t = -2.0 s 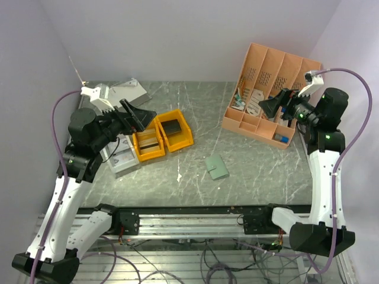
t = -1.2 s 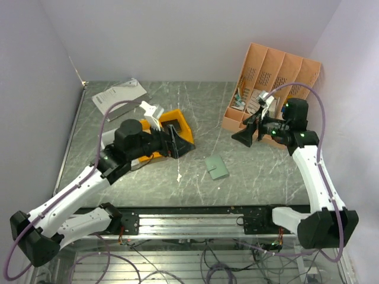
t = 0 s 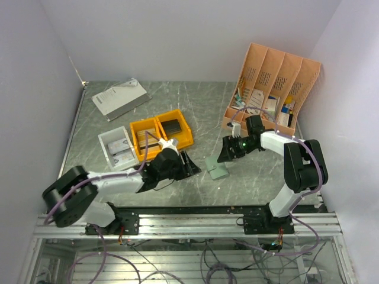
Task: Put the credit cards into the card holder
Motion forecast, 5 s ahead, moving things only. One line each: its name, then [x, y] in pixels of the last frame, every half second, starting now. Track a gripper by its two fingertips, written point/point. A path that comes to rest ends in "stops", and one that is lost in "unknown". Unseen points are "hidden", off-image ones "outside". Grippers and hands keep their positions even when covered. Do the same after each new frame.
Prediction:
green card holder: [217, 167] [217, 167] [217, 168] [219, 168] [218, 168] [217, 168] [216, 167] [217, 164] [218, 150] [219, 138] [221, 136]
robot's left gripper: [192, 173]/[200, 170] [202, 174]/[210, 171] [207, 171]/[211, 171] [210, 171]/[210, 171] [210, 171]/[210, 171] [208, 172]/[208, 172] [208, 171]/[208, 171] [193, 162]/[202, 165] [191, 149]/[200, 152] [208, 137]/[215, 140] [212, 135]/[216, 137]
robot's right gripper: [218, 161]/[226, 158] [216, 161]/[223, 159] [216, 161]/[220, 160] [216, 161]/[221, 159] [215, 160]/[220, 159] [216, 161]/[219, 160] [215, 160]/[216, 159] [218, 157]/[218, 157] [224, 129]/[223, 128] stops

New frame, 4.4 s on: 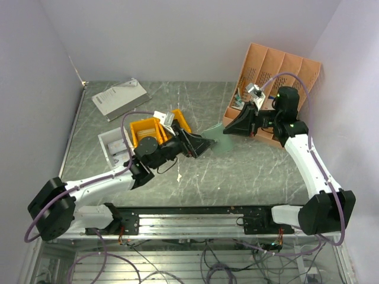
green card holder: [219, 139] [220, 137] [222, 134] [224, 133] [226, 133] [227, 133] [227, 129] [233, 121] stops
robot's left gripper: [205, 137]/[214, 141] [211, 138]/[215, 139] [215, 136]/[215, 136] [218, 125]/[218, 125] [225, 130]/[225, 130] [222, 126]/[222, 126] [204, 116]/[208, 118] [207, 130]/[217, 127] [221, 130]/[232, 126] [227, 126]/[237, 123] [225, 124]/[232, 122]
robot's right gripper: [223, 131]/[223, 130] [224, 131]/[224, 130] [224, 133]/[224, 131] [225, 150]/[222, 135] [225, 150]/[221, 138] [224, 147]/[222, 141] [225, 137]/[225, 135] [232, 129]/[233, 127] stops

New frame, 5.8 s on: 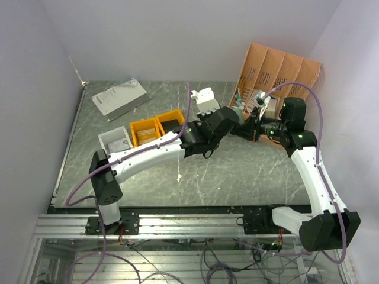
green card holder: [233, 121] [233, 124] [232, 127] [231, 131] [231, 131] [230, 131] [230, 131] [224, 138] [218, 147] [223, 154] [234, 167]
robot's left gripper: [222, 119]/[222, 119] [209, 121]/[210, 121] [196, 126]/[210, 125] [208, 125]/[216, 126] [215, 131]/[221, 133] [219, 136]/[219, 136] [219, 137]/[219, 137] [218, 140]/[218, 140] [215, 145]/[215, 145] [221, 155]/[221, 155] [225, 167]/[225, 167]
robot's right gripper: [231, 131]/[232, 129] [231, 131]/[232, 130] [230, 134]/[230, 133] [228, 141]/[228, 140] [228, 140]/[228, 139] [228, 140]/[228, 139] [228, 140]/[228, 135] [229, 139]/[235, 130] [228, 142]/[233, 131] [232, 138]/[240, 131] [237, 137]/[246, 132]

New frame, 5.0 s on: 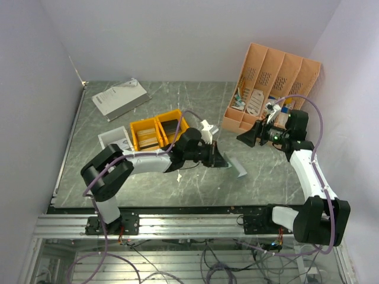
green card holder: [235, 166] [219, 178] [216, 179] [216, 179] [215, 179] [215, 179] [219, 177] [223, 174] stops
robot's left gripper: [227, 165]/[227, 165] [199, 182]/[201, 183] [187, 175]/[191, 176] [186, 157]/[192, 158] [219, 177]/[220, 177] [204, 186]/[206, 187] [208, 184]/[210, 185] [215, 178]/[217, 178] [214, 178]/[216, 178] [214, 178]/[217, 179] [217, 179]/[220, 179]
robot's right gripper: [237, 137]/[246, 132] [231, 144]/[237, 140] [222, 155]/[225, 151] [222, 164]/[226, 163] [224, 169]/[228, 169] [223, 173]/[227, 174] [219, 166]/[223, 168] [217, 161]/[220, 163] [237, 154]/[237, 154] [236, 165]/[237, 166] [224, 168]/[225, 169]

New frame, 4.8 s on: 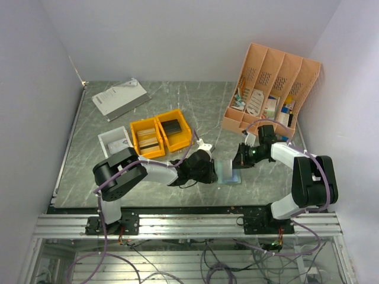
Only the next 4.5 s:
robot's left gripper: [215, 178]/[217, 179] [215, 177]/[218, 178] [218, 171]/[220, 171] [211, 174]/[211, 174] [214, 178]/[214, 178] [212, 181]/[212, 181] [211, 180]/[211, 180] [208, 177]/[208, 177] [211, 169]/[211, 169] [194, 157]/[197, 157]
robot's right gripper: [230, 167]/[230, 167] [220, 169]/[220, 169] [215, 171]/[216, 171] [216, 169]/[217, 169] [227, 159]/[229, 159] [241, 158]/[244, 156] [240, 167]/[241, 166] [231, 162]/[232, 162] [227, 153]/[229, 150] [216, 178]/[215, 174]

